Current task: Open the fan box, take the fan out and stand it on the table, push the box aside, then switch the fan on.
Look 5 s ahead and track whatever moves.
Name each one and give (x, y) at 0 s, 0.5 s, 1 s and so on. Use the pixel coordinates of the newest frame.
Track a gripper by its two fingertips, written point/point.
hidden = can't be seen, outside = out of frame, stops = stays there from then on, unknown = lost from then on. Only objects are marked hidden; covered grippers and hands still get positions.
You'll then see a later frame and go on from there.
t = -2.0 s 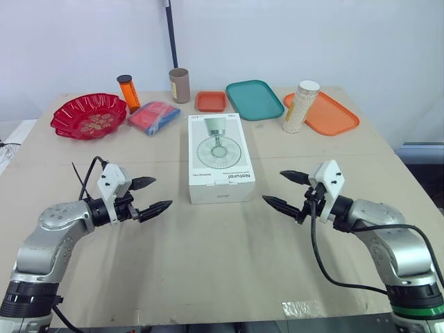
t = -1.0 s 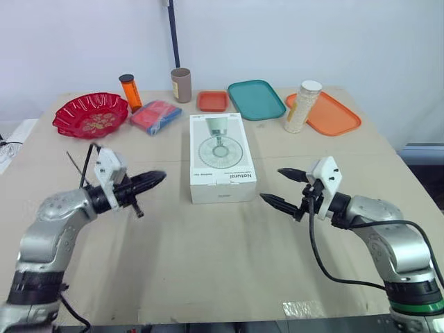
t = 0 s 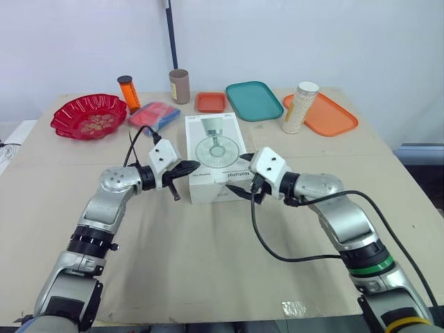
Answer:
left gripper: (201, 163)/(201, 165) (201, 164)/(201, 166) (201, 164)/(201, 166) (201, 165)/(201, 167) (201, 165)/(201, 167) (199, 167)/(199, 169) (199, 167)/(199, 169) (200, 167)/(200, 169) (198, 166)/(198, 169) (198, 145)/(198, 147) (200, 147)/(200, 149)
right gripper: (239, 156)/(225, 185) (232, 152)/(219, 182) (236, 149)/(222, 179) (234, 155)/(221, 185) (238, 143)/(222, 170) (256, 172)/(242, 198) (260, 188)/(246, 213) (258, 197)/(245, 223) (248, 184)/(236, 210) (245, 167)/(229, 188) (249, 173)/(237, 188)

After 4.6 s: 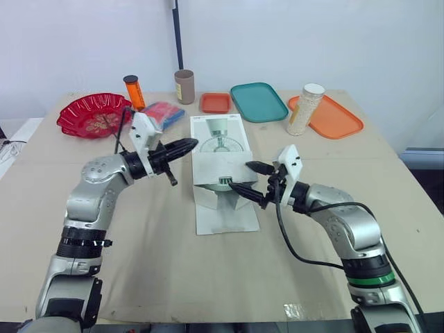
left gripper: (198, 140)/(198, 142) (201, 149)/(201, 151) (204, 157)/(204, 159) (207, 166)/(207, 168) (207, 166)/(207, 168) (206, 165)/(206, 167) (213, 171)/(213, 173) (220, 176)/(220, 178) (221, 181)/(221, 183) (216, 185)/(216, 188) (212, 190)/(212, 192)
right gripper: (246, 164)/(228, 183) (250, 175)/(239, 189) (255, 186)/(250, 194) (260, 198)/(260, 200) (258, 178)/(258, 181) (265, 192)/(265, 194) (255, 180)/(255, 182) (246, 168)/(246, 171) (241, 164)/(241, 167) (239, 166)/(239, 168) (237, 167)/(237, 169)

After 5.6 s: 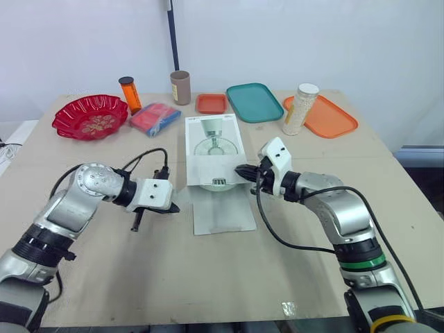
left gripper: (180, 209)/(179, 211) (187, 189)/(186, 191) (189, 190)/(189, 192) (187, 195)/(187, 197) (191, 206)/(191, 208) (204, 212)/(204, 214) (215, 214)/(215, 216) (226, 216)/(225, 219) (224, 200)/(224, 203) (227, 189)/(226, 193) (227, 183)/(226, 188)

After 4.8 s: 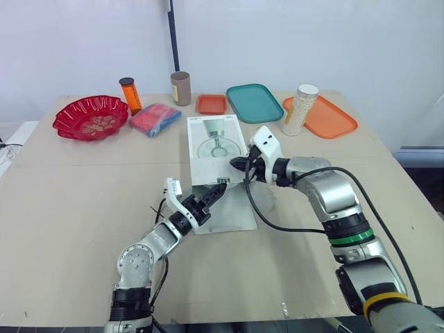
left gripper: (226, 183)/(225, 188) (229, 183)/(227, 188) (229, 182)/(228, 188) (229, 183)/(227, 189) (231, 191)/(230, 196) (233, 200)/(232, 203) (233, 192)/(229, 200) (231, 181)/(224, 195) (231, 179)/(223, 194) (232, 181)/(224, 195) (232, 187)/(225, 198)

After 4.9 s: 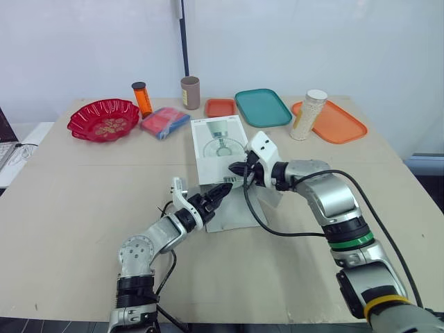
left gripper: (232, 183)/(224, 196) (232, 200)/(229, 206) (234, 205)/(232, 209) (235, 201)/(232, 207) (236, 191)/(230, 203) (237, 182)/(231, 197) (238, 179)/(233, 195) (234, 185)/(228, 200) (231, 189)/(226, 205) (235, 190)/(229, 206) (230, 187)/(224, 203)

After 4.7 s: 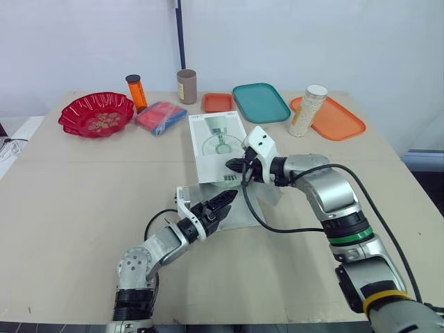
white fan box: (223, 154) (222, 152) (221, 150) (220, 148) (220, 148) (220, 148) (220, 147) (219, 147) (217, 148) stops
mint green desk fan: (223, 156) (222, 154) (221, 152) (220, 151) (220, 151) (220, 151) (220, 150) (219, 151) (217, 160) (214, 172) (214, 171)
left gripper: (237, 190)/(231, 206) (225, 185)/(220, 200) (213, 179)/(208, 194) (201, 173)/(197, 189) (214, 181)/(209, 197) (222, 174)/(217, 190) (224, 167)/(220, 180) (224, 172)/(222, 177) (221, 186)/(219, 191) (216, 200)/(212, 211) (212, 191)/(207, 211)

